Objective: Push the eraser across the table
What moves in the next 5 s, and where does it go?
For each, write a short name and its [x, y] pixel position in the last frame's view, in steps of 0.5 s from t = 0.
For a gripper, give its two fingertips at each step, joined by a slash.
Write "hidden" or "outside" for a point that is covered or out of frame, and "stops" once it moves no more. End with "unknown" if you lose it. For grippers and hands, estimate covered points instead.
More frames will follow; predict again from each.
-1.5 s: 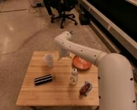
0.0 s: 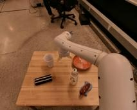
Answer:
black and white striped eraser: [43, 80] [43, 80] [43, 80] [43, 80] [43, 80] [43, 80] [42, 80] [40, 81] [36, 82] [33, 84] [31, 84]
robot's right gripper: [70, 59]/[57, 61] [70, 59]/[57, 61] [68, 59]/[55, 63] [66, 65]/[53, 69] [65, 69]/[52, 74] [65, 72]/[52, 77] [64, 73]/[52, 78] [61, 74]/[49, 79] [57, 74]/[44, 80] [53, 74]/[40, 80] [49, 75]/[36, 82]

